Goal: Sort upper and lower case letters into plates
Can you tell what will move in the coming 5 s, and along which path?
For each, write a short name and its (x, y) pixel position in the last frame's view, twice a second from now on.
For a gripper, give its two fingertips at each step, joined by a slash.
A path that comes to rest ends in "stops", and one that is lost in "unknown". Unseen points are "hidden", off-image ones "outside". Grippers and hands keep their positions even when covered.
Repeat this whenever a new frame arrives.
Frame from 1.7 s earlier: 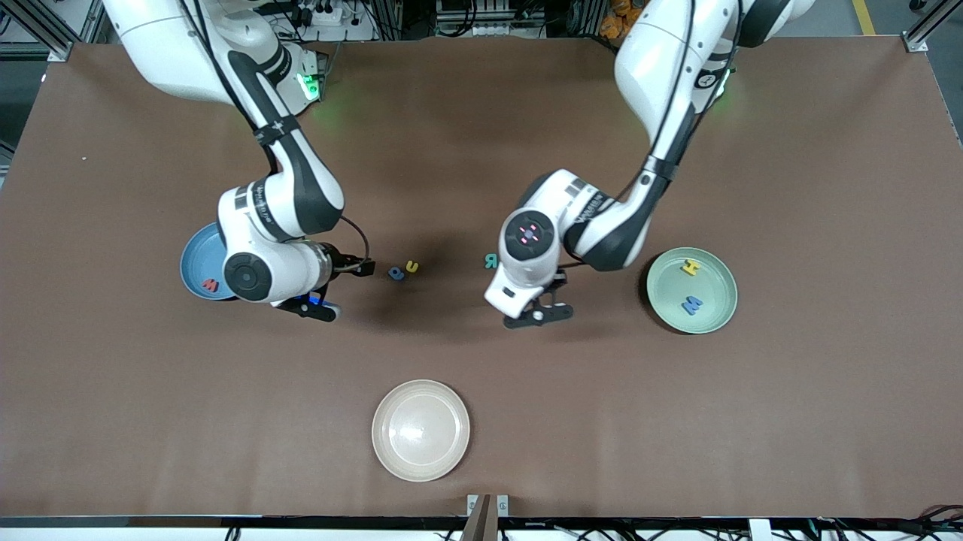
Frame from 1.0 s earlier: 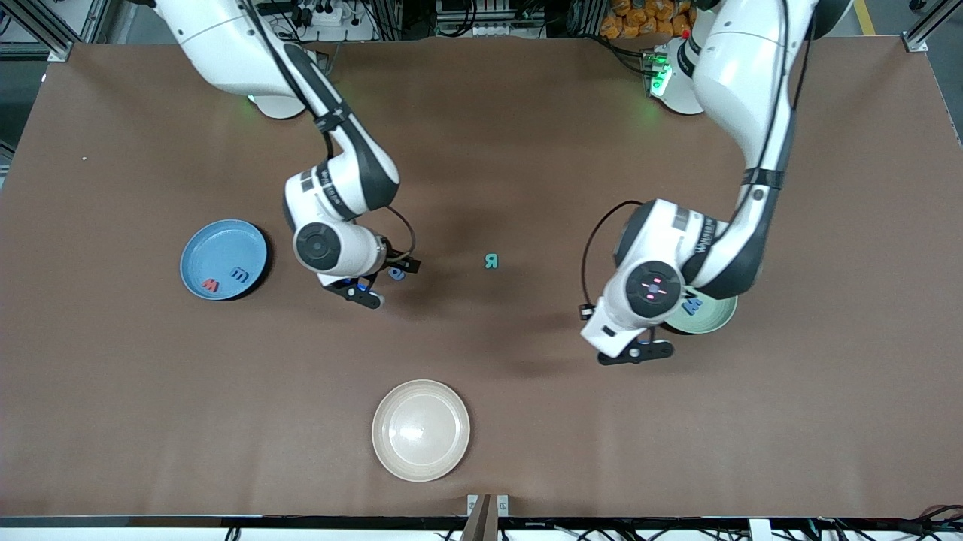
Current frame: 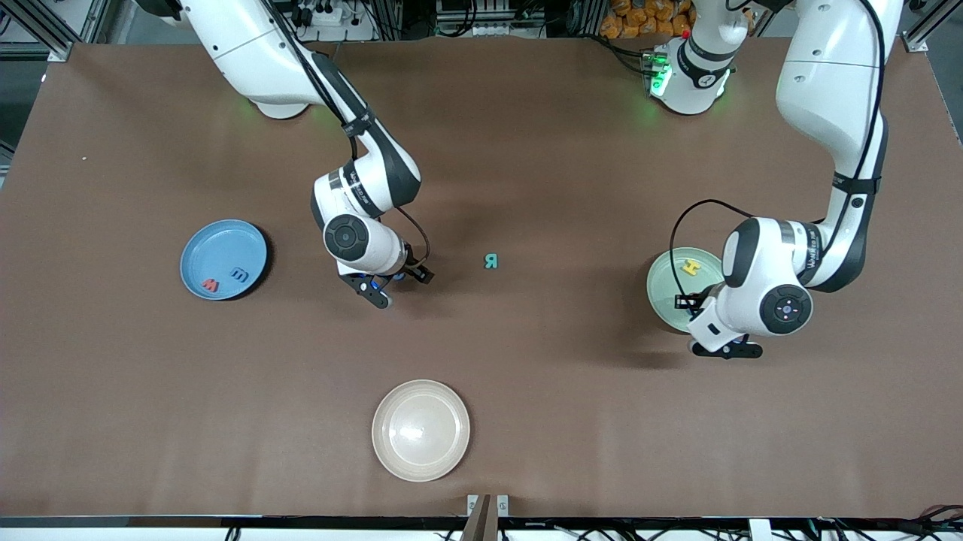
robot's left gripper: (685, 302)/(701, 303) (686, 299)/(703, 300) (676, 300)/(717, 300) (671, 305)/(713, 307) (663, 309)/(707, 312) (610, 304)/(653, 297) (526, 280)/(566, 266) (490, 275)/(529, 266) (476, 274)/(513, 267) (467, 266)/(504, 261) (468, 264)/(504, 259)
robot's right gripper: (400, 253)/(426, 272) (403, 255)/(428, 272) (404, 259)/(423, 271) (410, 263)/(419, 269) (390, 258)/(399, 264) (307, 264)/(318, 268) (212, 267)/(223, 267) (206, 267)/(231, 265) (217, 268)/(256, 268) (263, 261)/(301, 266) (263, 261)/(302, 266)

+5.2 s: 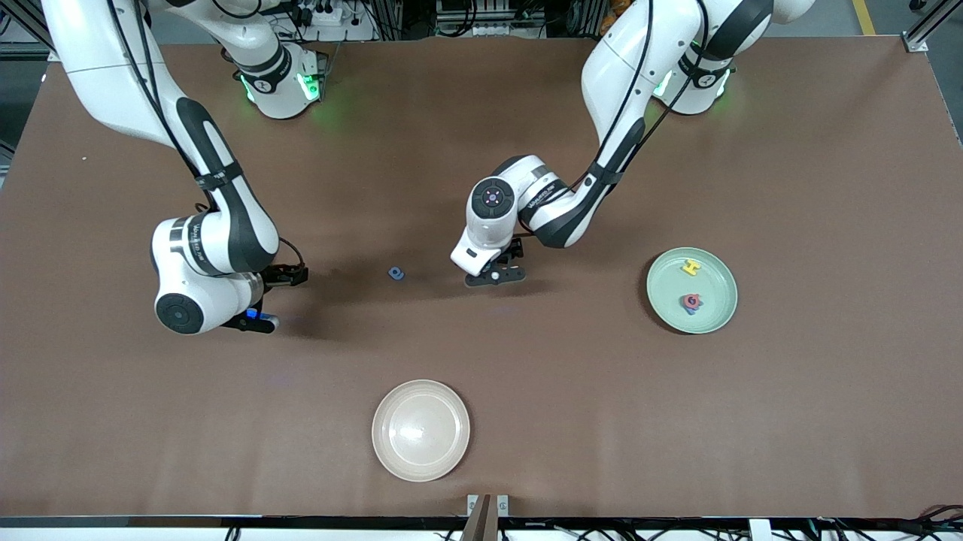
robot's left gripper: (468, 264)/(504, 259) (472, 265)/(497, 262) (477, 264)/(489, 263) (483, 268)/(494, 266) (532, 279)/(544, 276) (633, 308)/(647, 305) (696, 301)/(709, 299) (690, 287)/(706, 285) (693, 303)/(732, 297) (723, 313)/(768, 306) (775, 306)/(824, 296)
robot's right gripper: (263, 261)/(302, 266) (267, 260)/(306, 266) (279, 258)/(317, 266) (317, 256)/(354, 268) (366, 256)/(401, 272) (376, 258)/(408, 275) (381, 259)/(409, 277) (386, 262)/(408, 277) (390, 264)/(407, 276) (394, 267)/(406, 275) (367, 263)/(379, 270)

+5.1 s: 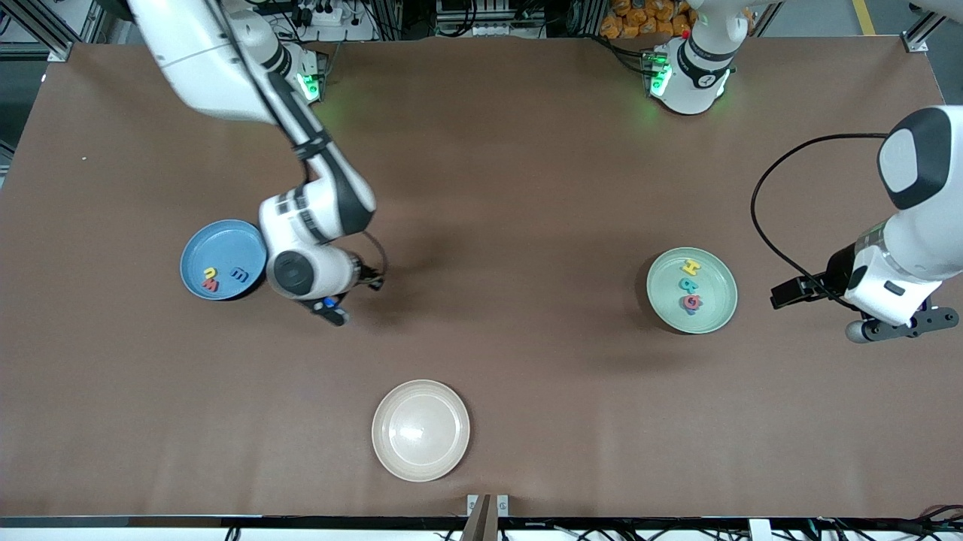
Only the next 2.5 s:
robot's left gripper: (775, 304)/(825, 295) (787, 299)/(840, 290) (792, 257)/(851, 248) (799, 219)/(860, 209) stops
robot's right gripper: (358, 264)/(371, 272) (268, 266)/(283, 270) (202, 264)/(219, 264) (195, 265)/(233, 264) (157, 253)/(203, 251) (108, 225)/(164, 218)

